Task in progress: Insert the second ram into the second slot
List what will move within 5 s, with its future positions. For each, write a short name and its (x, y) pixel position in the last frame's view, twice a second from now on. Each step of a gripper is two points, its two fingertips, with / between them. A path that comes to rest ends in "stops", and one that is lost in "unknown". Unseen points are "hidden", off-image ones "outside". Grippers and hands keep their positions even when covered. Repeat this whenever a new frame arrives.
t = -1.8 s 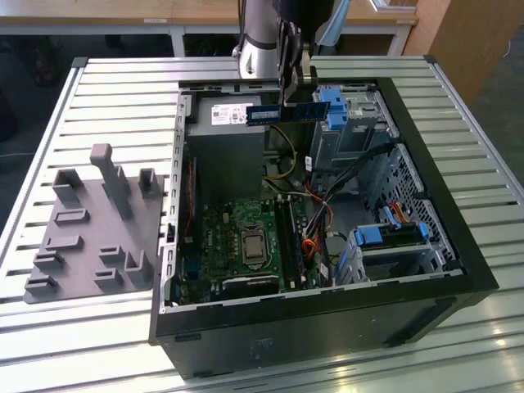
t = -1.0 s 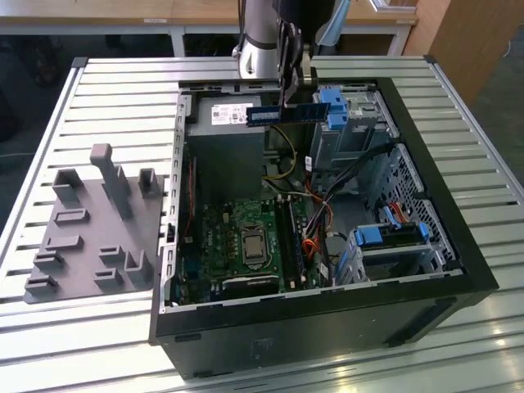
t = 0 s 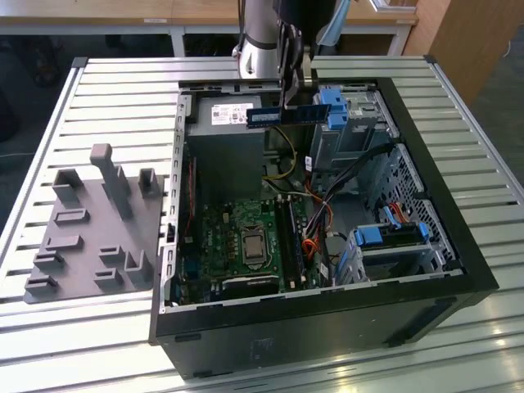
blue RAM stick: (288, 116) (288, 117) (288, 117) (288, 118) (288, 119) (289, 120) (289, 120) (289, 121) (290, 126) stops
black robot gripper: (288, 120)/(288, 117) (288, 122)/(288, 118) (288, 122)/(288, 119) (288, 123)/(288, 120) (288, 124)/(288, 120) (289, 124)/(289, 121) (289, 125)/(289, 122) (289, 126)/(289, 123) (290, 130)/(290, 127) stops

